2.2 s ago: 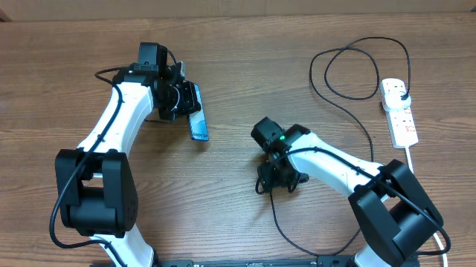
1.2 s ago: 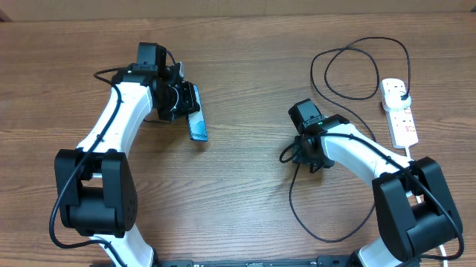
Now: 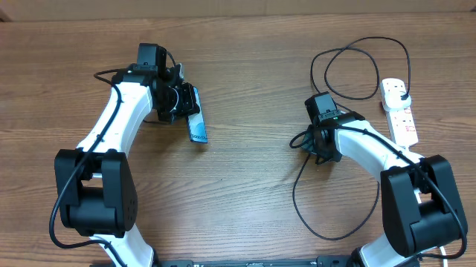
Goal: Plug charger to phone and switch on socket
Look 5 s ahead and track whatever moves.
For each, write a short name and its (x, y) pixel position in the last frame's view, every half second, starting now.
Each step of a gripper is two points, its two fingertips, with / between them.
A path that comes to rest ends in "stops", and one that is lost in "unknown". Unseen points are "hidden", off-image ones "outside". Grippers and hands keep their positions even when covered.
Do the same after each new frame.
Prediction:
Galaxy smartphone with blue screen: (196, 115) (196, 115) (196, 116) (196, 116) (196, 116) (196, 116) (197, 105) (197, 86) (208, 83) (222, 85) (198, 89)
black charging cable: (352, 113) (352, 112) (352, 112) (352, 112) (352, 112) (352, 112) (352, 111) (348, 111) (343, 111) (339, 111) (339, 111)
robot's left gripper: (197, 109)/(198, 109) (197, 110)/(198, 110) (197, 110)/(198, 110) (197, 110)/(198, 110) (197, 110)/(198, 110) (197, 110)/(198, 110) (203, 99)/(203, 99) (205, 77)/(205, 77) (220, 75)/(221, 75) (228, 77)/(228, 77) (199, 79)/(199, 79)
robot's right gripper: (314, 148)/(321, 151) (315, 147)/(316, 147) (314, 143)/(320, 145) (311, 140)/(323, 144) (311, 137)/(322, 142) (316, 141)/(316, 141) (300, 140)/(300, 140) (262, 149)/(262, 149) (235, 163)/(235, 163) (226, 155)/(226, 155) (225, 151)/(225, 151)

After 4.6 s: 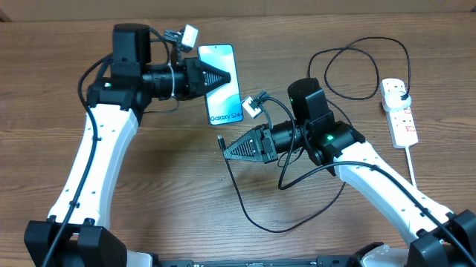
Galaxy smartphone with blue screen: (220, 85) (192, 90) (200, 108) (202, 108) (202, 107) (202, 106) (203, 103) stops
robot's left gripper: (225, 76)/(226, 76) (201, 83)/(201, 83) (209, 101)/(209, 100) (210, 100)/(210, 100) (210, 100)/(210, 100) (209, 99)/(209, 98) (210, 93)/(210, 93) stops
robot's right gripper: (226, 154)/(226, 154) (225, 151)/(225, 151) (219, 158)/(219, 158) (218, 164)/(218, 164) (216, 166)/(216, 166) (216, 160)/(216, 160) (215, 157)/(215, 157) stops

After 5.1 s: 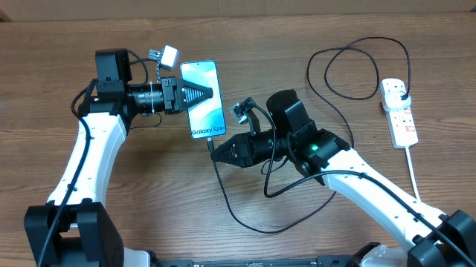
robot's right gripper: (214, 156)/(214, 156) (214, 156)/(214, 156) (214, 156)/(214, 156) (214, 156)/(214, 156) (214, 156)/(214, 156) (212, 154)/(212, 154) (212, 151)/(212, 151) (212, 150)/(212, 150) (227, 127)/(236, 126) (226, 149)/(235, 147) (214, 162)/(220, 158)

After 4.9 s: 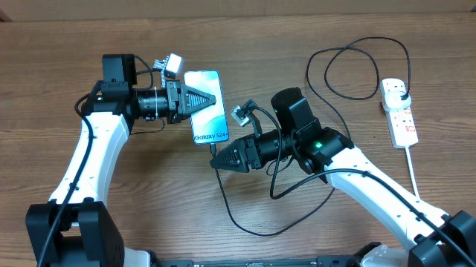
Galaxy smartphone with blue screen: (206, 107) (206, 105) (210, 103) (210, 102) (210, 102) (213, 104) (216, 107) (218, 109) (221, 109) (227, 113) (241, 115)
robot's left gripper: (214, 100)/(214, 99) (213, 98)/(213, 97) (217, 95)/(217, 95) (219, 95)/(219, 95) (220, 95)/(220, 95) (223, 98)/(223, 98) (224, 100)/(224, 100) (227, 101)/(227, 101) (232, 104)/(232, 104) (223, 98)/(233, 93) (156, 106)/(173, 88)
robot's right gripper: (214, 163)/(220, 159) (214, 157)/(217, 155) (216, 155)/(216, 155) (215, 155)/(215, 155) (214, 155)/(214, 155) (221, 132)/(235, 130) (220, 131)/(227, 126) (223, 129)/(226, 127) (225, 128)/(225, 128) (228, 129)/(228, 129) (242, 129)/(242, 129)

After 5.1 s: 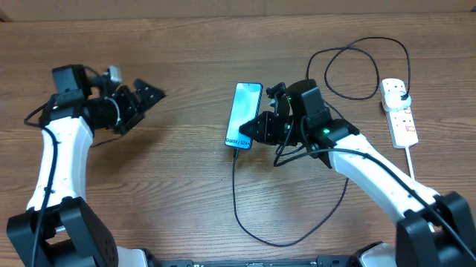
Galaxy smartphone with blue screen: (244, 116) (241, 126) (239, 128) (235, 130) (235, 125) stops
robot's left gripper: (144, 114)/(163, 94) (131, 124)/(154, 102) stops
robot's right gripper: (243, 130)/(243, 130) (241, 139)/(241, 139) (239, 140)/(239, 140) (236, 141)/(237, 142) (236, 135)/(243, 137) (235, 127)/(248, 130) (246, 126)/(263, 130) (269, 124)/(302, 131) (368, 91)/(408, 107) (452, 95)/outside (438, 107)/(462, 136)

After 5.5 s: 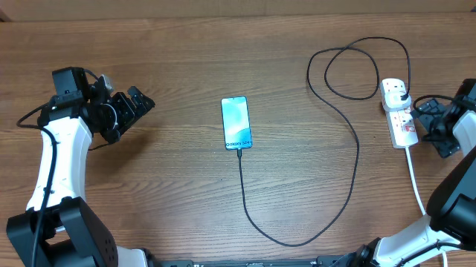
robot's right gripper: (418, 117)/(439, 145) (411, 109)/(433, 135) (410, 110)/(434, 136) (410, 110)/(433, 136) (408, 112)/(431, 137) (408, 112)/(430, 138) (405, 113)/(428, 139) (400, 123)/(424, 148) (407, 113)/(432, 139) stops

